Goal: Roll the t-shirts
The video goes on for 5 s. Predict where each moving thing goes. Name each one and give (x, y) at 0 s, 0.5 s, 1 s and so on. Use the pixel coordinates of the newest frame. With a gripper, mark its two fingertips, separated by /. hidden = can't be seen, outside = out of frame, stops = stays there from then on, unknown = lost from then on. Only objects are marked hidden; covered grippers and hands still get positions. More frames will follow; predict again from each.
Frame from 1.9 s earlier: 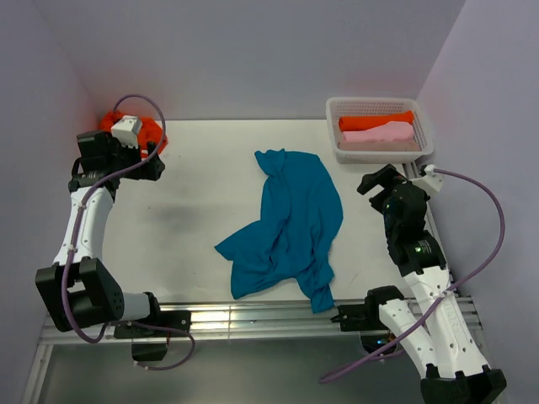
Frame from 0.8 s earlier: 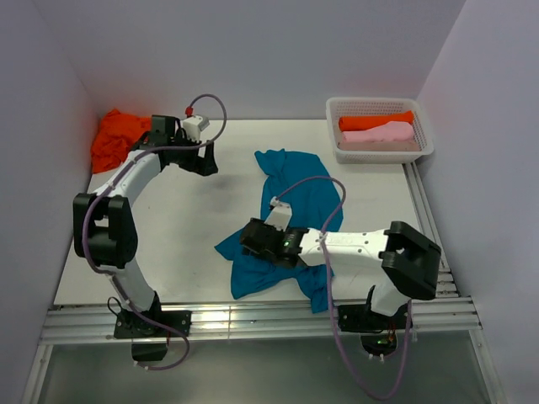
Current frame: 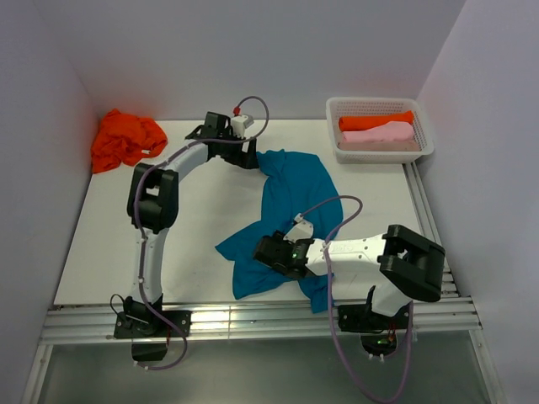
teal t-shirt: (288, 227) (288, 227) (291, 224) (276, 201) (267, 196) (261, 195) (260, 195) (259, 195) (263, 200) (255, 204) (253, 205)
robot's left gripper: (243, 160)/(259, 166) (257, 160)/(268, 163) (253, 160)/(253, 160) (182, 167)/(182, 167) (173, 185)/(173, 185) (173, 179)/(173, 179) (173, 180)/(173, 180) (171, 181)/(171, 181) (169, 188)/(169, 188) (160, 207)/(168, 209) (167, 199)/(175, 202)
robot's right gripper: (266, 256)/(281, 263) (274, 257)/(281, 262) (288, 253)/(288, 253) (304, 202)/(304, 202) (295, 200)/(306, 204) (263, 227)/(271, 228) (271, 230)/(273, 230) (287, 208)/(287, 208) (337, 205)/(337, 205) (334, 218)/(334, 218) (330, 220)/(330, 220)

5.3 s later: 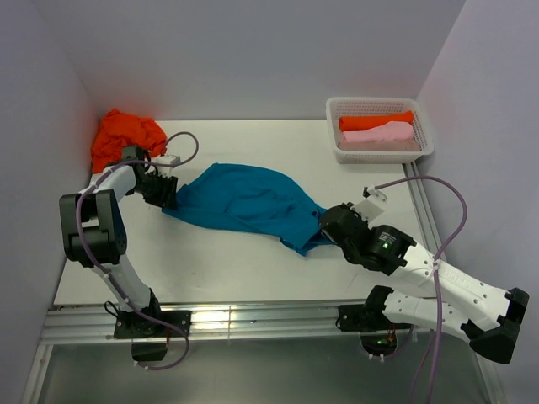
teal t-shirt: (253, 205) (253, 205) (253, 205) (253, 205) (253, 205) (253, 205) (253, 205) (254, 204) (258, 203) (263, 173) (250, 117)
robot's left gripper: (169, 206)/(177, 208) (173, 211)/(173, 211) (167, 213)/(167, 213) (164, 200)/(170, 202) (170, 204)/(176, 205) (170, 204)/(176, 205) (174, 201)/(174, 201) (170, 189)/(170, 189) (164, 181)/(164, 181) (161, 122)/(161, 122) (127, 43)/(127, 43)
robot's right gripper: (329, 223)/(329, 223) (331, 226)/(331, 226) (336, 232)/(336, 232) (338, 236)/(338, 236) (338, 236)/(338, 236) (337, 236)/(337, 236) (337, 236)/(337, 236) (341, 237)/(341, 237) (347, 237)/(347, 237) (337, 134)/(337, 134) (338, 42)/(338, 42)

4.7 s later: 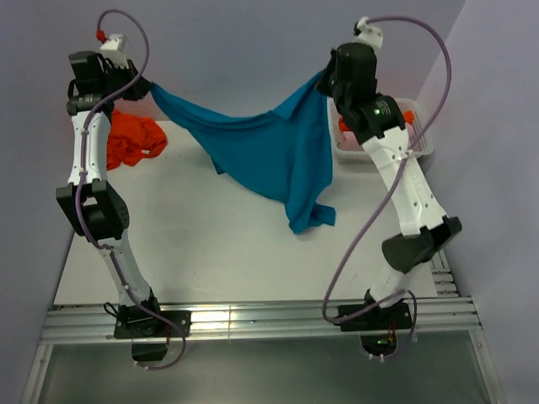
teal t-shirt: (265, 147) (236, 90) (248, 144) (248, 131) (248, 117) (245, 102) (240, 92) (235, 82) (238, 105) (243, 139) (238, 179)
robot's left gripper: (152, 85)/(152, 85) (113, 44)/(113, 44) (135, 133)/(135, 133) (151, 214)/(151, 214) (149, 107)/(149, 107) (129, 55)/(129, 55) (120, 32)/(120, 32) (113, 21)/(113, 21) (128, 51)/(128, 51) (124, 125)/(124, 125) (137, 211)/(137, 211)
robot's right gripper: (325, 74)/(325, 74) (348, 35)/(348, 35) (353, 147)/(353, 147) (341, 215)/(341, 215) (322, 85)/(322, 85) (344, 32)/(344, 32) (366, 8)/(366, 8) (358, 11)/(358, 11) (360, 39)/(360, 39) (347, 150)/(347, 150) (319, 230)/(319, 230)

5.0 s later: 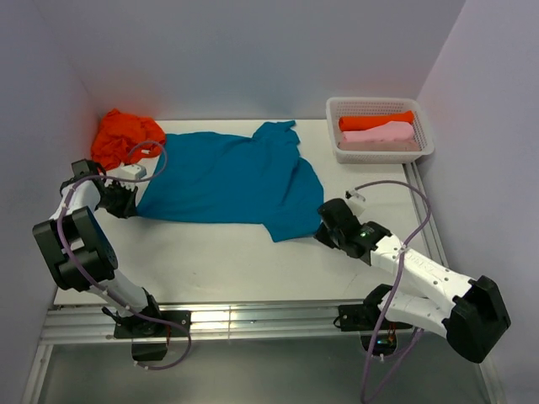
teal t-shirt: (237, 179) (231, 198) (229, 192) (231, 187) (231, 184) stops
robot's left gripper: (137, 213)/(137, 213) (129, 242)/(129, 242) (125, 218)/(125, 218) (134, 193)/(134, 193) (142, 187)/(142, 187) (140, 178)/(140, 178) (146, 177)/(146, 177) (126, 173)/(139, 175) (118, 197)/(133, 198) (130, 209)/(143, 207) (138, 209)/(146, 207)
robot's right gripper: (318, 233)/(318, 233) (316, 263)/(316, 263) (319, 229)/(319, 229) (316, 192)/(316, 192) (309, 184)/(309, 184) (312, 182)/(312, 182) (312, 176)/(312, 176) (309, 182)/(322, 188) (311, 219)/(322, 228) (300, 211)/(305, 217) (304, 215)/(305, 217)

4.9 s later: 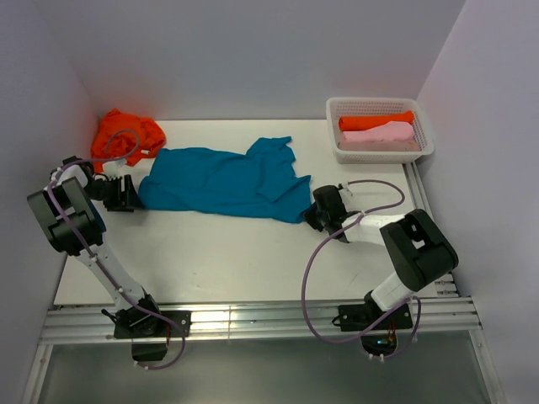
teal t-shirt: (231, 181) (232, 182) (233, 191) (233, 200) stops
robot's left gripper: (134, 210)/(145, 207) (145, 207)/(145, 207) (135, 217)/(135, 217) (126, 235)/(131, 235) (107, 200)/(118, 203) (137, 187)/(147, 192) (143, 193)/(152, 196) (148, 198)/(153, 200) (151, 199)/(151, 199) stops
robot's right gripper: (302, 215)/(304, 216) (311, 218)/(312, 218) (325, 221)/(326, 221) (321, 237)/(327, 242) (316, 219)/(327, 225) (307, 215)/(318, 220) (298, 208)/(309, 214) (298, 208)/(309, 213) (299, 207)/(302, 208) (302, 204)/(302, 204) (303, 199)/(303, 199)

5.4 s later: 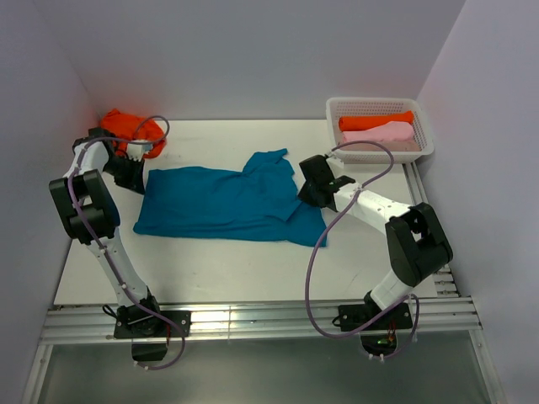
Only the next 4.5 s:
robot's left gripper: (145, 193)/(145, 193) (146, 200)/(152, 201) (148, 203)/(154, 204) (151, 203)/(151, 203) (144, 195)/(144, 195) (141, 192)/(141, 192) (141, 191)/(148, 193) (147, 194)/(156, 197) (149, 197)/(155, 199) (152, 199)/(152, 199)

